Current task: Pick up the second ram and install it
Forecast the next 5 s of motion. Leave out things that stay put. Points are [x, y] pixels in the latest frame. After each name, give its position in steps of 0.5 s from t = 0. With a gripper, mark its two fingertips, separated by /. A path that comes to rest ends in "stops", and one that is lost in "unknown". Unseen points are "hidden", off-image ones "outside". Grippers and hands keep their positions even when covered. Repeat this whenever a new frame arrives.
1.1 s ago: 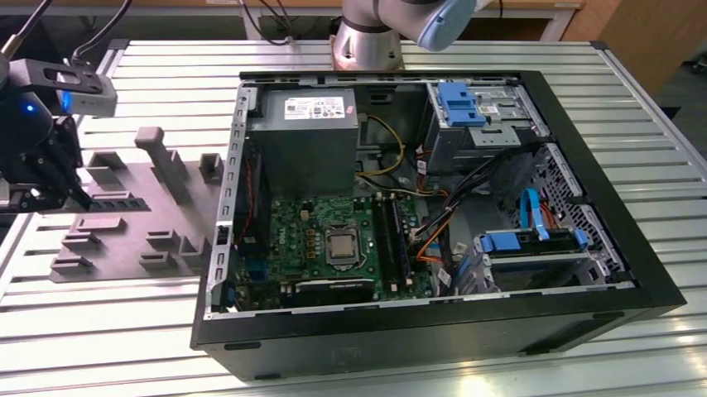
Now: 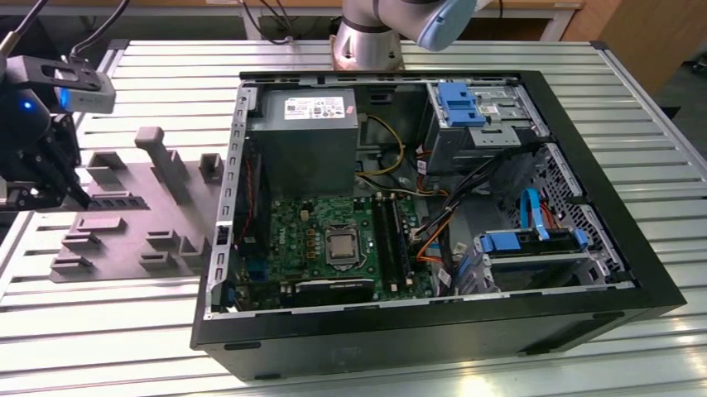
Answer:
RAM stick: [87, 204] [86, 203] [86, 202] [85, 202] [84, 201] [83, 200] [82, 200] [80, 198] [79, 196] [77, 194] [75, 191]
gripper: [86, 210]/[85, 213] [86, 209]/[84, 212] [85, 209]/[84, 212] [84, 208]/[83, 211] [84, 208]/[82, 211] [83, 207]/[81, 210] [82, 206]/[80, 209] [80, 204]/[79, 207] [78, 202]/[77, 205] [76, 200]/[75, 203] [74, 198]/[73, 201]

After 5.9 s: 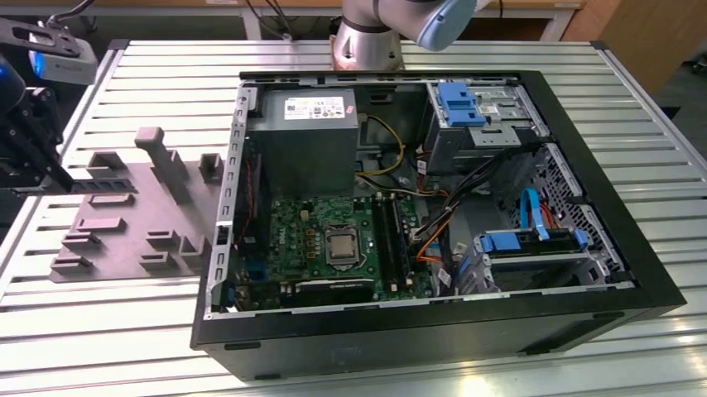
RAM stick: [71, 186] [68, 184] [65, 181] [62, 178] [60, 175] [57, 171] [54, 168] [50, 165] [47, 162] [43, 158] [40, 154]
gripper: [69, 193]/[68, 196] [67, 191]/[65, 194] [64, 188]/[62, 191] [61, 185]/[59, 188] [58, 182]/[56, 185] [55, 179]/[53, 182] [52, 176]/[50, 179] [49, 173]/[47, 176] [46, 170]/[44, 174] [43, 167]/[41, 170] [39, 164]/[37, 167]

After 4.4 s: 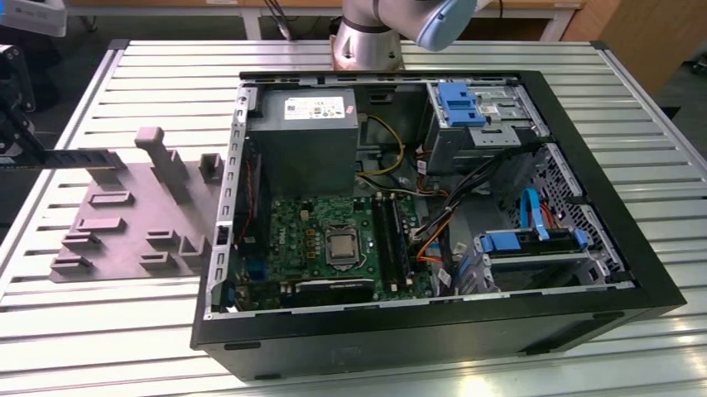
RAM stick: [44, 159] [41, 155] [37, 151] [33, 148] [29, 145] [28, 143] [29, 142] [32, 142] [36, 142] stops
gripper: [43, 168]/[42, 171] [40, 164]/[38, 167] [36, 161]/[34, 164] [32, 157]/[31, 160] [29, 154]/[27, 157] [29, 153]/[27, 157] [28, 153]/[27, 156] [34, 153]/[32, 156] [38, 153]/[36, 156] stops

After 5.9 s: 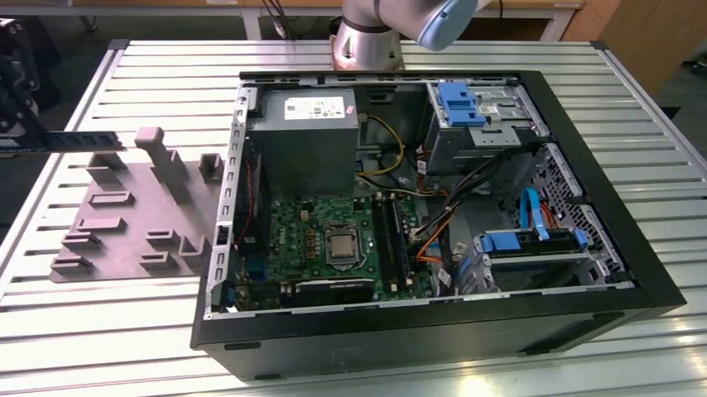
RAM stick: [48, 142] [52, 142] [57, 141] [57, 139] [56, 137] [56, 135] [55, 133] [60, 132] [67, 132] [74, 132] [80, 132]
gripper: [49, 152]/[47, 156] [53, 152]/[51, 156] [61, 152]/[59, 155] [61, 150]/[59, 153] [56, 144]/[54, 147] [56, 144]/[54, 147] [57, 144]/[56, 147] [63, 144]/[62, 147] [71, 143]/[69, 147] [77, 143]/[75, 147] [82, 143]/[81, 146]

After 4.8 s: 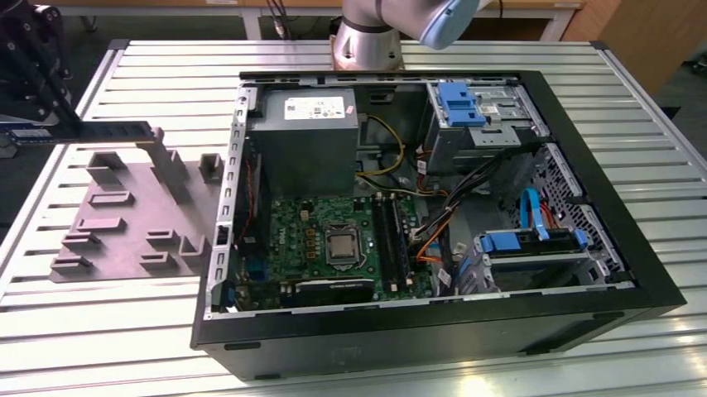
RAM stick: [77, 132] [84, 132] [89, 132] [95, 131] [101, 131] [105, 131] [110, 131] [116, 131] [121, 131] [125, 131] [129, 131]
gripper: [80, 143]/[79, 146] [86, 143]/[84, 146] [91, 143]/[90, 146] [96, 143]/[95, 146] [102, 143]/[100, 146] [106, 142]/[105, 146] [111, 142]/[109, 145] [115, 142]/[114, 145] [120, 142]/[118, 145] [124, 142]/[123, 145] [128, 142]/[127, 145]

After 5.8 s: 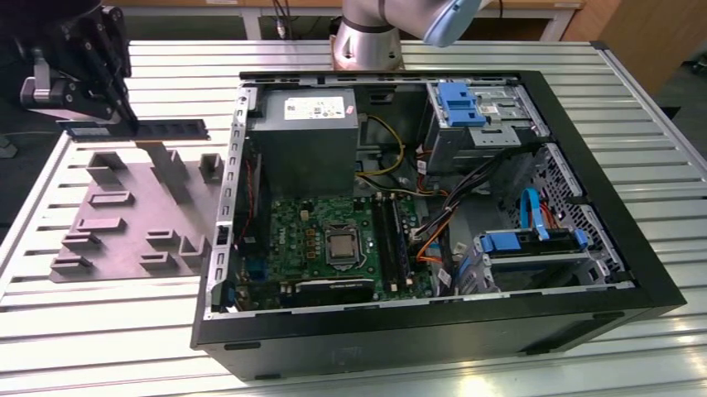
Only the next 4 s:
RAM stick: [136, 130] [141, 130] [147, 130] [152, 130] [158, 130] [164, 129] [168, 129] [173, 129] [177, 129]
gripper: [135, 141]/[134, 145] [140, 141]/[138, 145] [145, 141]/[144, 144] [151, 141]/[150, 144] [156, 141]/[155, 144] [161, 141]/[160, 144] [166, 140]/[166, 144] [172, 140]/[171, 143] [177, 140]/[176, 143]

